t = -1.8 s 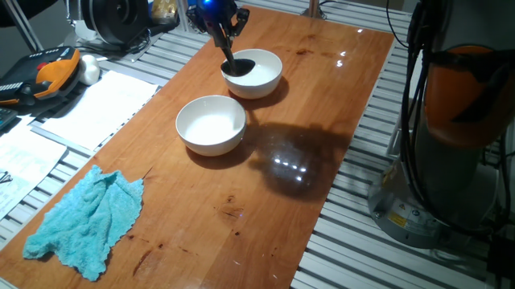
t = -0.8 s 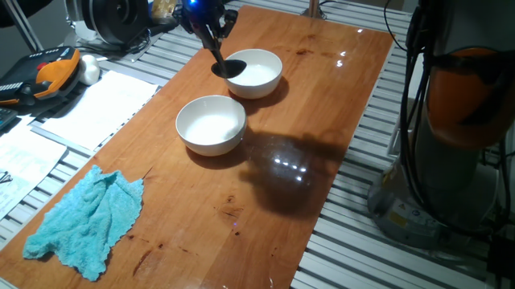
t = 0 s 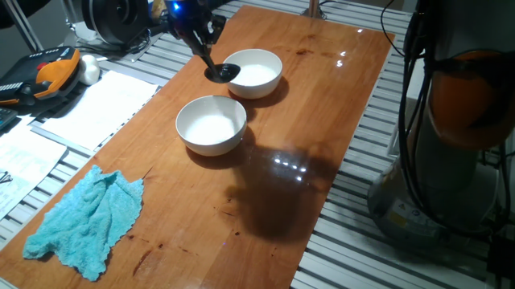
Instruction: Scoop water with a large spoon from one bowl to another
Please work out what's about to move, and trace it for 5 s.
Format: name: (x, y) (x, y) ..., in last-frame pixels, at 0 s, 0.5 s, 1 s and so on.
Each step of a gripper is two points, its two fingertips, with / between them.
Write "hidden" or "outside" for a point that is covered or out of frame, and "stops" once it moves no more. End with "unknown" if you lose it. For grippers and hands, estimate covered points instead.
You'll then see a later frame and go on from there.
black ladle: (213, 63) (210, 68) (205, 81) (202, 96) (205, 105) stops
gripper: (197, 49)/(206, 51) (191, 58)/(201, 60) (187, 69)/(196, 72) (184, 84)/(194, 86) (187, 98)/(196, 99) (188, 101)/(197, 101) (187, 104)/(196, 103) stops

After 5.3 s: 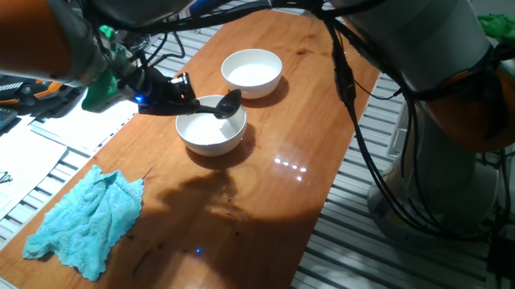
black ladle: (207, 107) (207, 107) (207, 107) (207, 107) (207, 107) (208, 109) (205, 100) (200, 93) (201, 89) (203, 83) (211, 70)
gripper: (188, 107)/(196, 102) (188, 107)/(196, 103) (188, 107)/(196, 103) (188, 108)/(195, 103) (188, 108)/(195, 103) (187, 108)/(195, 104) (184, 98)/(193, 96) (183, 86)/(193, 84) (186, 83)/(195, 81) (188, 73)/(197, 72) (195, 57)/(204, 55)

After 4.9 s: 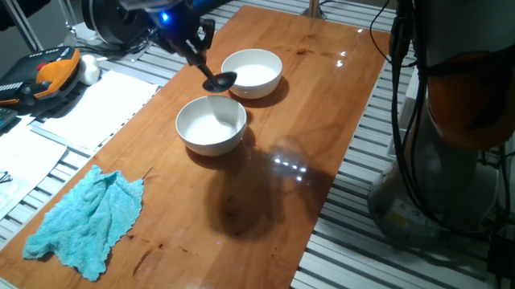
black ladle: (209, 72) (219, 59) (224, 58) (230, 57) (233, 57) (233, 59) (233, 63) (234, 66) (231, 67) (227, 68) (226, 67)
gripper: (193, 59)/(203, 58) (206, 46)/(215, 44) (214, 44)/(224, 43) (219, 46)/(228, 45) (222, 46)/(231, 47) (221, 45)/(229, 47) (219, 46)/(227, 49) (219, 48)/(226, 52) (213, 52)/(220, 55) (209, 55)/(216, 58) (208, 57)/(214, 60)

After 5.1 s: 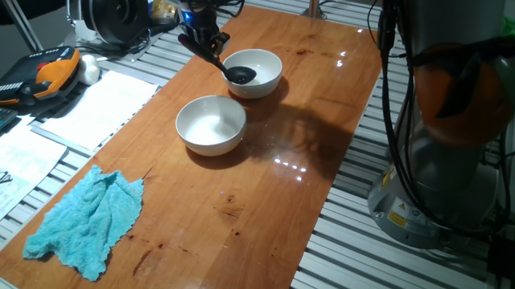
black ladle: (225, 67) (228, 67) (235, 72) (240, 75) stops
gripper: (208, 57)/(214, 60) (212, 57)/(219, 60) (213, 57)/(222, 61) (213, 57)/(222, 61) (210, 57)/(220, 60) (204, 56)/(205, 56) (204, 57)/(204, 57) (204, 59)/(204, 59) (200, 65)/(200, 65) (195, 66)/(195, 66) (195, 66)/(195, 66)

